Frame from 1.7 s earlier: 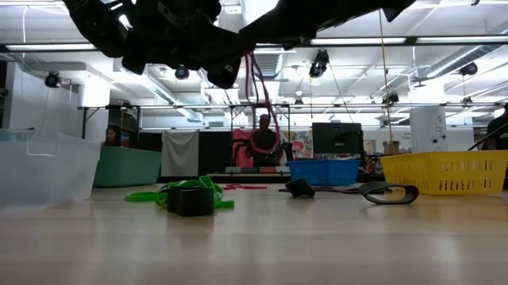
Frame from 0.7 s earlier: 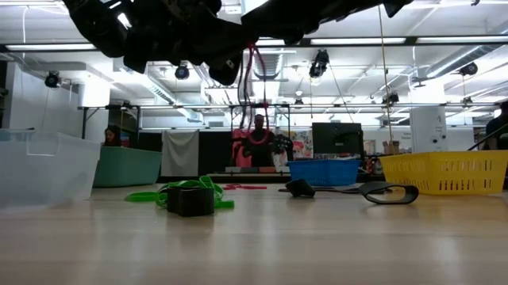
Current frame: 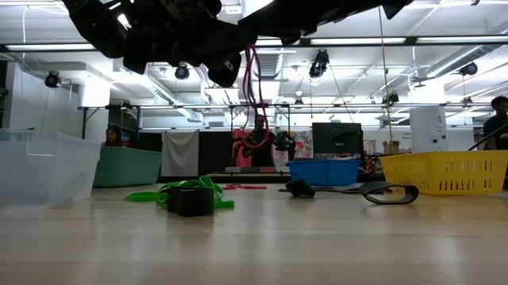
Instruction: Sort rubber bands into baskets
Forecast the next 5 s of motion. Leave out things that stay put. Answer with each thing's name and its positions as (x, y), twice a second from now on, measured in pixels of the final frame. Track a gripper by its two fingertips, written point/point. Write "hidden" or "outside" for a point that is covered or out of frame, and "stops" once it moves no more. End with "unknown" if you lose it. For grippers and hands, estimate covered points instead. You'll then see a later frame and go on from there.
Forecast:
long red rubber band: (255, 96) (258, 95) (255, 87) (249, 73) (246, 72) (242, 72) (234, 64) (215, 57) (189, 54) (179, 65) (174, 72)
thin black rubber band: (250, 90) (249, 89) (255, 82) (266, 71) (269, 71) (259, 70) (240, 67) (218, 70) (203, 70) (207, 82) (211, 88)
robot's left gripper: (252, 32)/(251, 31) (253, 33)/(252, 32) outside (217, 9)/(216, 9) (229, 26)/(229, 25) (225, 19)/(225, 19) (227, 20)/(225, 18) (226, 28)/(224, 26) outside (197, 3)/(195, 1) (202, 8)/outside
robot's right gripper: (239, 34)/(239, 34) (235, 24)/(235, 24) (236, 14)/(236, 14) (247, 29)/(246, 32) (221, 15)/(220, 23) (219, 24)/(219, 27) (218, 21)/(218, 21) (217, 10)/(217, 10) (232, 23)/(232, 23) outside outside/(194, 3)

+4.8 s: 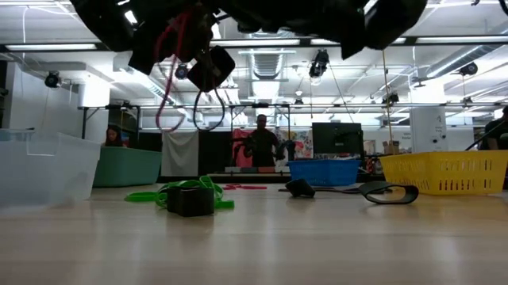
long red rubber band: (172, 72) (176, 72) (179, 71) (183, 74) (186, 74) (189, 66) (190, 59) (189, 58) (205, 44) (245, 75) (246, 92)
thin black rubber band: (209, 89) (215, 87) (221, 85) (217, 84) (223, 79) (220, 77) (234, 71) (237, 71) (233, 44) (253, 71) (255, 79)
robot's left gripper: (199, 5)/outside (206, 12)/outside (201, 9)/outside (206, 13)/outside (206, 13)/outside (210, 6)/outside outside (214, 1)/outside (218, 13)/outside (230, 30)/(214, 6) (247, 34)/(234, 17)
robot's right gripper: outside (201, 5)/(198, 9) outside/(217, 3) (216, 4)/(212, 6) (218, 13)/(212, 13) outside (214, 0)/(210, 0) outside outside (254, 22)/(254, 22) (259, 38)/(259, 38)

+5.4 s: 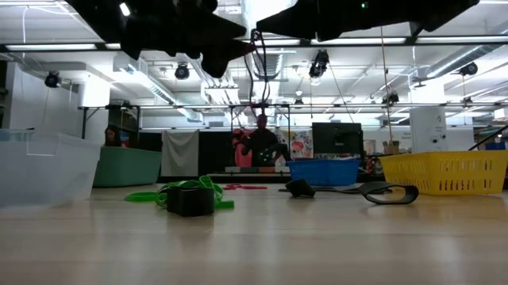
long red rubber band: (249, 91) (252, 89) (254, 89) (252, 89) (254, 90) (254, 93) (259, 97) (255, 75) (237, 133) (246, 151) (246, 147)
thin black rubber band: (259, 74) (258, 74) (257, 76) (257, 76) (257, 76) (252, 81) (262, 83) (252, 97) (236, 116) (241, 108) (242, 85)
robot's left gripper: (251, 45)/(244, 31) (253, 44)/(247, 33) (251, 39)/(247, 29) (257, 35)/(253, 26) (256, 39)/(256, 37) (256, 35)/(256, 35) (253, 50)/(253, 50) (245, 74)/(245, 74) (234, 95)/(234, 95) (246, 72)/(246, 72) (235, 39)/(235, 39)
robot's right gripper: (257, 26)/(257, 26) (257, 25)/(257, 25) (259, 28)/(259, 28) (259, 29)/(259, 29) (259, 29)/(259, 29) (259, 34)/(259, 34) (261, 39)/(261, 39) (261, 14)/(262, 14) outside (265, 47)/(265, 47) (270, 65)/(272, 66)

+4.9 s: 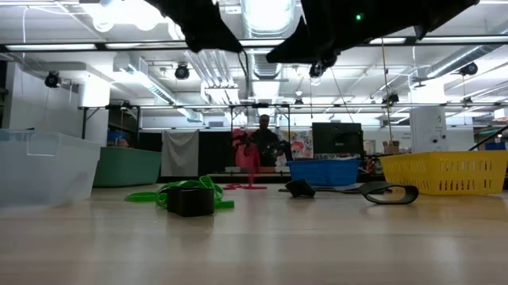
long red rubber band: (251, 155) (225, 116) (217, 85) (224, 89) (210, 100) (224, 67) hidden (287, 83) (270, 142) (256, 189) (256, 189)
thin black rubber band: (245, 93) (230, 57) (213, 28) (222, 32) (212, 36) (205, 46) (184, 52) (139, 38) hidden hidden (32, 121)
robot's left gripper: (239, 49)/(239, 49) (227, 11)/(227, 11) outside outside outside (190, 27)/(190, 27) (186, 46)/(186, 46) (151, 12)/(151, 12) (54, 5)/(54, 5) outside (39, 94)/(39, 93)
robot's right gripper: (267, 58)/(268, 58) (262, 80)/(266, 83) (254, 111)/(261, 108) (206, 96)/(212, 90) (195, 102)/(200, 97) (213, 52)/(213, 52) outside (271, 78)/(271, 79) (260, 115)/(264, 117) (267, 93)/(271, 96) (264, 96)/(268, 99)

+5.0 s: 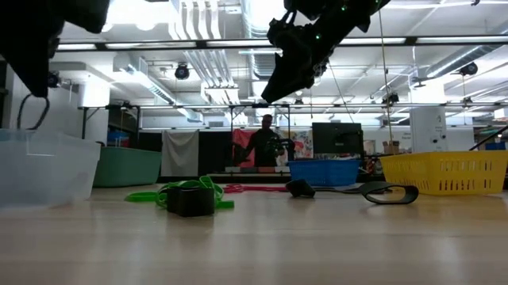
short green rubber band: (144, 196) (144, 196) (144, 196) (144, 196) (148, 194) (156, 188) (174, 174) (224, 129) (241, 111) (253, 118) (308, 139)
robot's left gripper: (39, 94)/(39, 93) (75, 95)/(74, 90) (161, 99)/(160, 97) (160, 162)/(156, 162) (151, 192)/(147, 194) (153, 197)/(153, 197) (177, 156)/(177, 156) (217, 111)/(217, 111) (231, 94)/(231, 94) (229, 98)/(229, 98) (221, 103)/(224, 105)
robot's right gripper: (264, 96)/(268, 99) (261, 94)/(261, 102) (292, 99)/(288, 108) (309, 86)/(307, 95) (303, 82)/(301, 91) (303, 83)/(301, 91) (298, 78)/(298, 87) (265, 89)/(267, 98) (230, 116)/(234, 121) (236, 120)/(236, 120) (306, 135)/(306, 135)

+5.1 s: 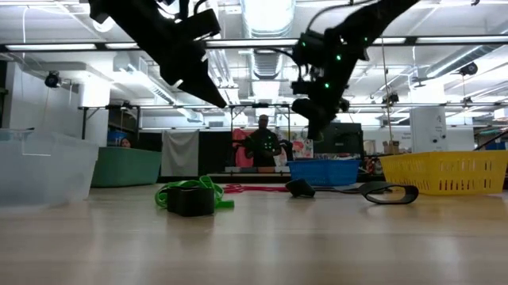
long red rubber band: (256, 189) (256, 189) (256, 189) (256, 189) (256, 189) (252, 181) (252, 179) (254, 186) stops
short green rubber band: (314, 139) (321, 158) hidden hidden hidden hidden hidden hidden hidden hidden hidden
robot's left gripper: (221, 102)/(223, 105) (226, 110)/(227, 110) (235, 154)/(237, 157) (231, 196)/(234, 199) (231, 198)/(231, 198) (233, 164)/(233, 164) (242, 152)/(242, 152) (251, 141)/(251, 141) (250, 139)/(250, 139) (253, 135)/(253, 135) (233, 154)/(233, 154)
robot's right gripper: (310, 136)/(310, 136) (317, 146)/(321, 147) (305, 135)/(312, 138) (296, 104)/(302, 109) (291, 118)/(295, 123) (283, 118)/(285, 122) (276, 124)/(278, 127) (257, 156)/(259, 153) (260, 148)/(260, 148) (261, 137)/(263, 137) (273, 162)/(277, 160)

